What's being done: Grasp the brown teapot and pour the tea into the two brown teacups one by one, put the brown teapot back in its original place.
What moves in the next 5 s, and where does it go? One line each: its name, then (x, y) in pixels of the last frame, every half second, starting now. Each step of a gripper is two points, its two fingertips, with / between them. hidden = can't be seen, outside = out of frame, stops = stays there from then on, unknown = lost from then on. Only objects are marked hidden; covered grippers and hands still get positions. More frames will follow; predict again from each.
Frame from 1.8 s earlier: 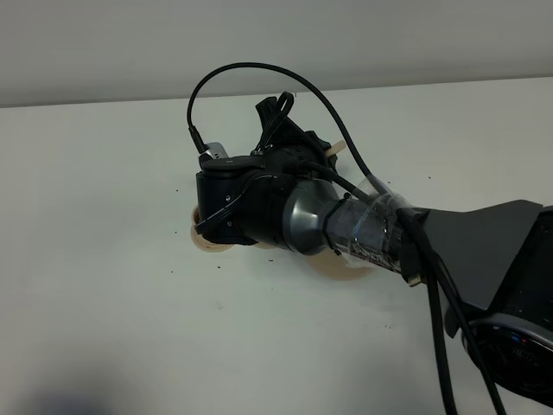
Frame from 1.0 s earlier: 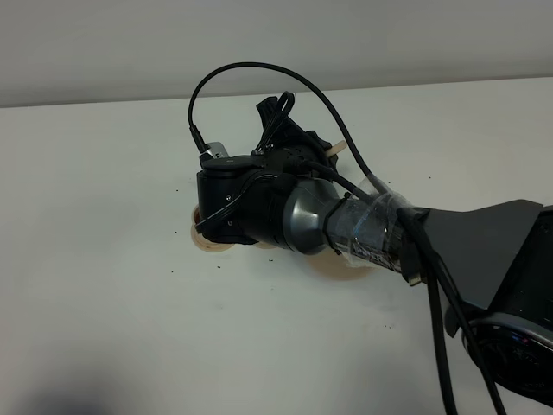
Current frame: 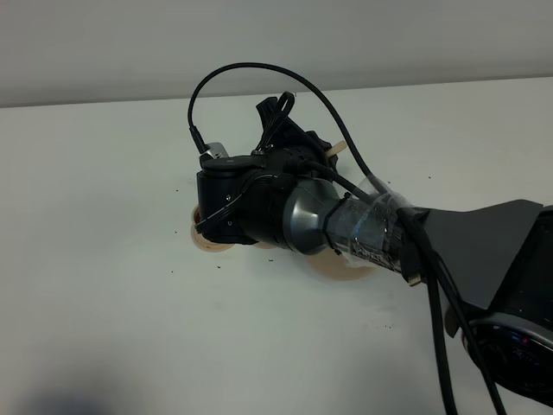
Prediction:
brown teapot: (302, 182) (301, 180) (301, 179) (300, 176) (299, 173) stops
black robot gripper: (330, 176)/(327, 158) (330, 172)/(327, 155) (329, 170)/(326, 153) (328, 167)/(325, 150) (327, 164)/(323, 146) stops

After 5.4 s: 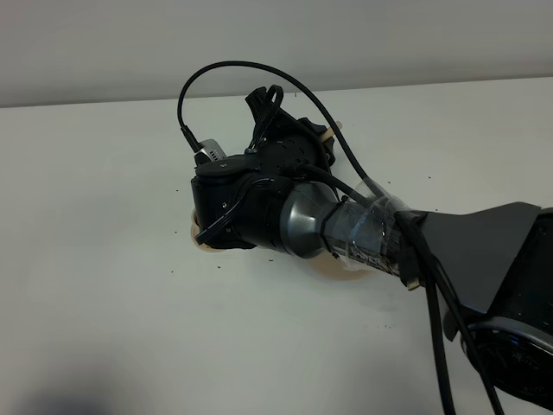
brown teapot: (298, 171) (298, 172) (299, 176) (303, 182) (310, 190) (316, 200) (320, 206) (327, 208) (339, 205) (352, 234) (348, 233)
black robot gripper: (326, 161)/(322, 144) (326, 161)/(322, 144) (327, 168)/(323, 151) (332, 210)/(332, 188) (341, 233)/(344, 210) (350, 229)/(354, 209) (354, 230)/(359, 212) (361, 231)/(365, 212) (369, 231)/(374, 212) (380, 254)/(385, 236) (376, 257)/(382, 238)

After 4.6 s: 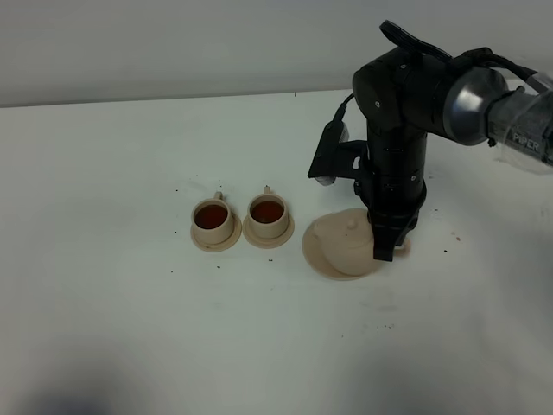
brown teapot: (355, 241) (347, 232) (351, 229) (350, 233) stops
black robot gripper: (383, 259)/(388, 241) (375, 257)/(381, 238) (380, 255)/(386, 236) (379, 259)/(386, 239) (377, 259)/(384, 240) (377, 262)/(387, 239) (376, 258)/(395, 226) (393, 224)/(412, 195) (462, 169)/(479, 143) outside outside

